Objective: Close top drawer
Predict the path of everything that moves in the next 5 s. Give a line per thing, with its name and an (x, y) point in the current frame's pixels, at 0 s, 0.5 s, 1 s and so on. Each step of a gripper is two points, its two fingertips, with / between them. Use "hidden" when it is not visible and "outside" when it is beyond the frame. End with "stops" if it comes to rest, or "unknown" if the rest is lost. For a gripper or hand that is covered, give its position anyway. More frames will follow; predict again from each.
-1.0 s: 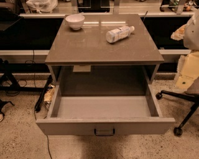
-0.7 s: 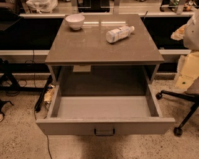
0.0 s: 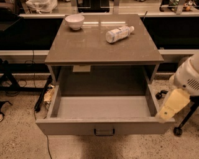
grey drawer with black handle: (104, 101) (104, 101) (104, 101) (104, 101) (104, 101) (104, 99) (104, 94) (104, 94) (104, 89) (103, 85) (103, 81)
yellow robot gripper: (160, 121)/(162, 109) (148, 138)/(150, 128) (148, 144)/(149, 134) (149, 142)/(149, 135) (151, 136)/(150, 133) (142, 133)/(141, 130) (136, 125)/(135, 122) (136, 123)/(135, 119) (133, 118)/(132, 113) (131, 115)/(130, 111) (126, 107)/(124, 102)

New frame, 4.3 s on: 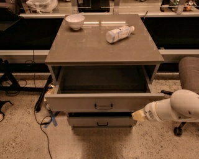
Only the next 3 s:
grey drawer with black handle: (104, 86) (103, 82) (103, 78) (103, 76) stops
yellow robot gripper: (133, 118)/(132, 114) (128, 109)/(126, 105) (122, 101)/(120, 97) (116, 92)/(115, 88) (111, 85)/(110, 82) (114, 88)/(113, 84) (124, 96)/(123, 92)

